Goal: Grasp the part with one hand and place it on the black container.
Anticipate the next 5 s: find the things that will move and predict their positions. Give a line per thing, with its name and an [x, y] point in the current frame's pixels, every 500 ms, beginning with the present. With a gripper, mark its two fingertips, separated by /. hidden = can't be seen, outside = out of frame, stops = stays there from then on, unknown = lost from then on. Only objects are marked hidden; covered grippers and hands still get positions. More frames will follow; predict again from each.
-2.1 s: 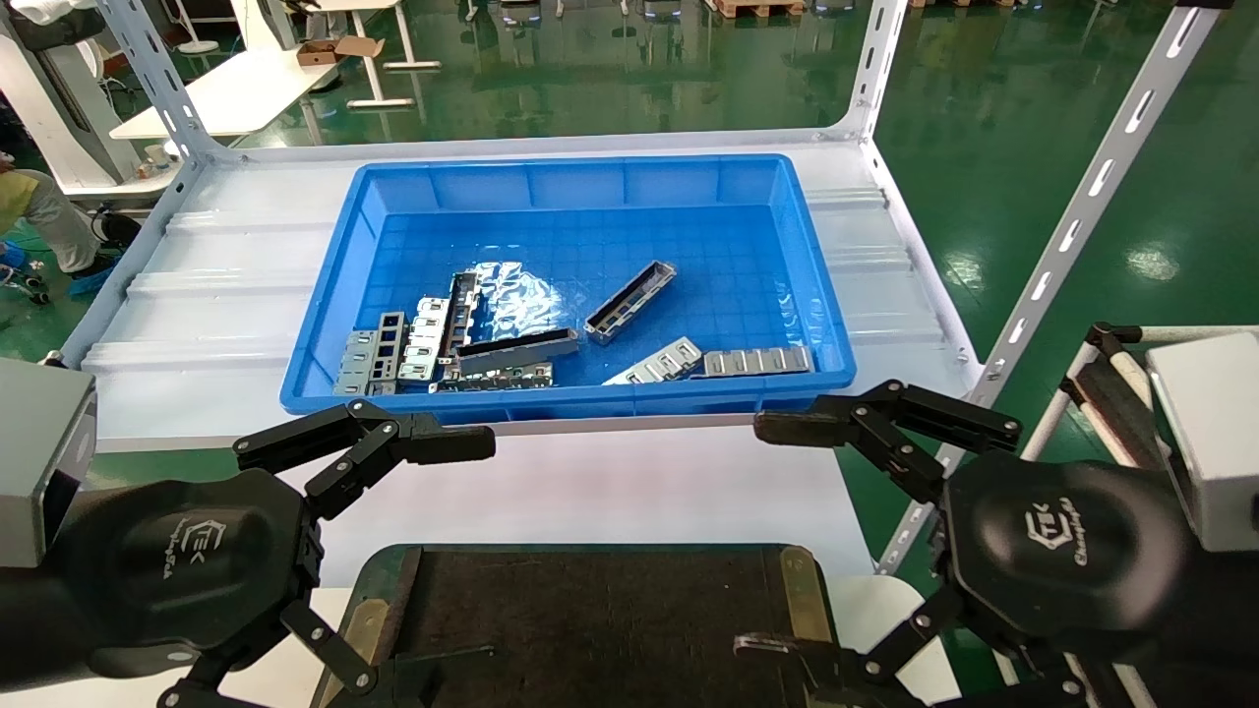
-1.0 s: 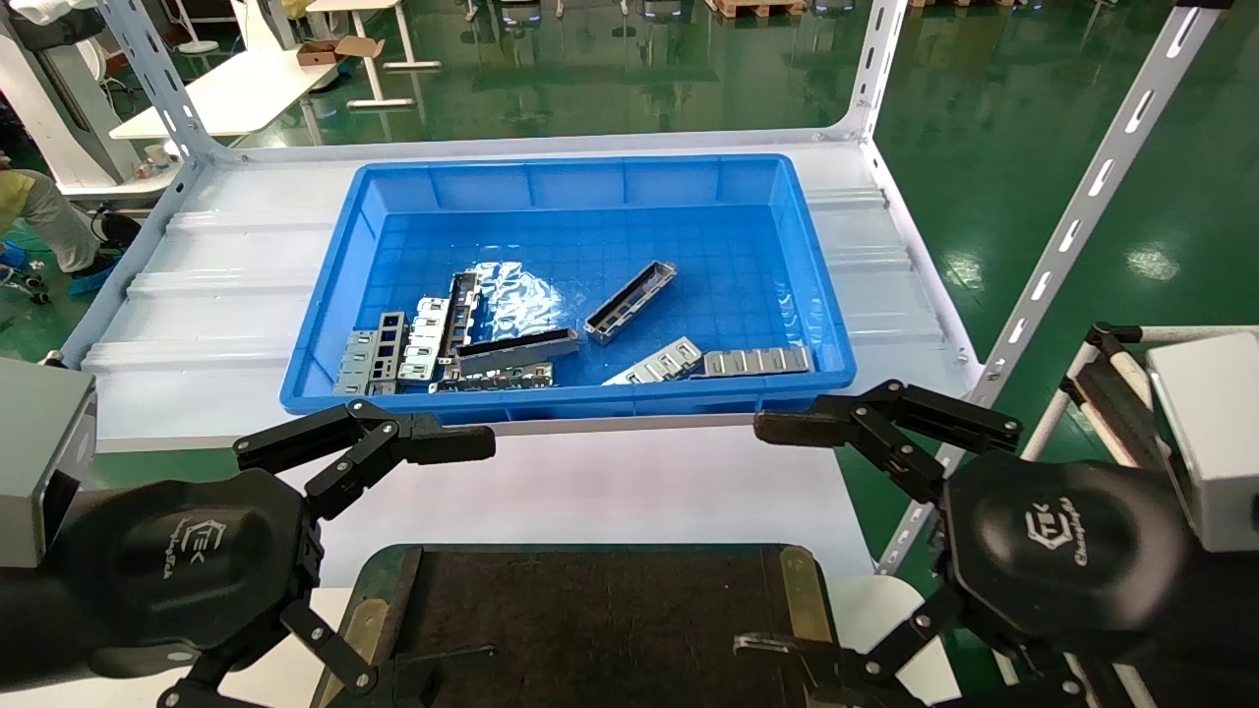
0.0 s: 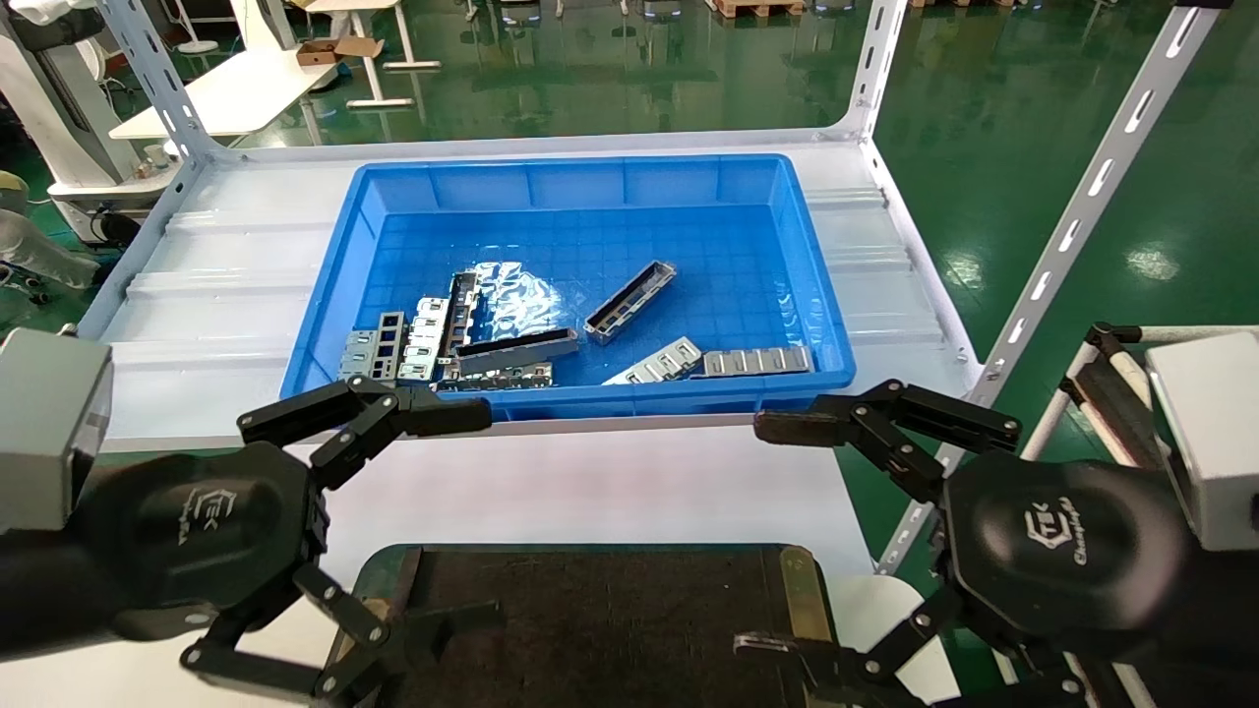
long silver metal bracket: [629, 301] [629, 301] [629, 301] [629, 301] [629, 301] [629, 301] [629, 301] [629, 301] [623, 299] [629, 270] [654, 226]
robot's left gripper: [480, 598]/[472, 437] [544, 492]/[515, 376] [602, 387]/[560, 307] [641, 306]/[592, 245] [654, 283]/[602, 230] [640, 299]/[590, 248] [627, 307]/[577, 261] [623, 316]/[583, 280] [611, 317]/[590, 300] [616, 284]/[602, 273] [630, 246]/[617, 233]
robot's right gripper: [755, 649]/[755, 425] [755, 649]/[755, 425] [755, 649]/[755, 425] [755, 649]/[755, 425] [755, 650]/[755, 425] [755, 650]/[755, 425] [754, 647]/[754, 426] [739, 623]/[741, 440] [717, 568]/[720, 479] [712, 533]/[713, 509] [712, 527]/[712, 516]

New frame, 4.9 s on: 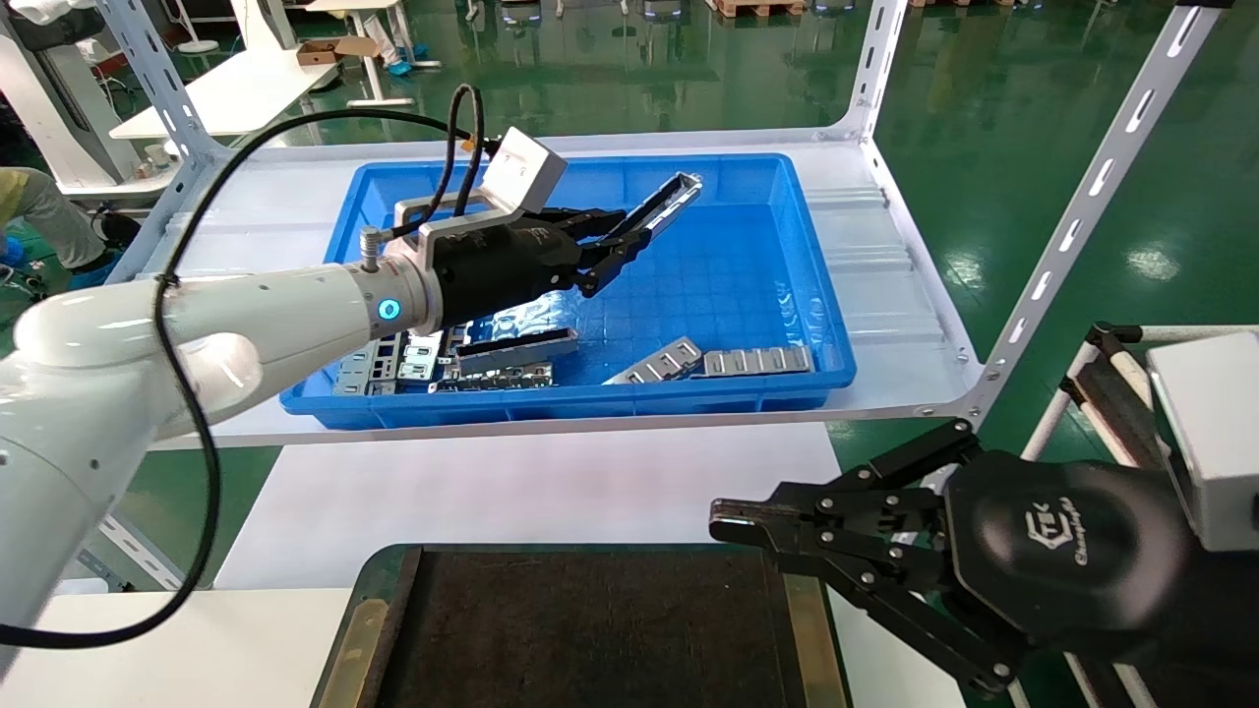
long silver metal bracket: [651, 216] [668, 262] [686, 383] [705, 524] [710, 603] [694, 591] [687, 591] [679, 592] [669, 594] [671, 597] [681, 600]
robot's left gripper: [630, 245]/[616, 233] [635, 285]/[624, 269] [665, 407]/[657, 387] [679, 557]/[670, 536] [686, 631]/[673, 616] [688, 613]/[674, 606] [685, 608]/[670, 606] [677, 606]/[663, 606] [668, 608]/[654, 609] stops

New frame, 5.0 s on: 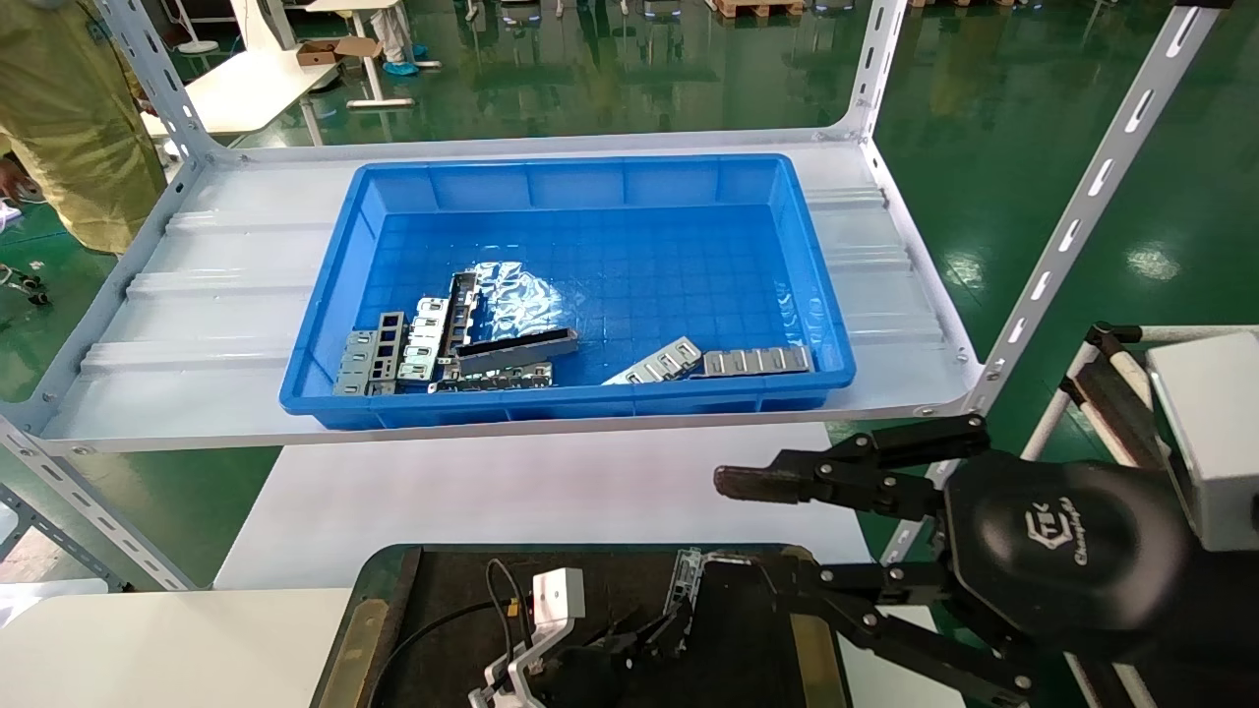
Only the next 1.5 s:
robot's left gripper: [675, 614]/[649, 616] [681, 619]/[634, 607] [654, 651]/[601, 610] [604, 651]/[558, 595]
robot's right gripper: [712, 545]/[714, 499] [725, 594]/[728, 460] [746, 637]/[748, 432] [755, 649]/[755, 425]

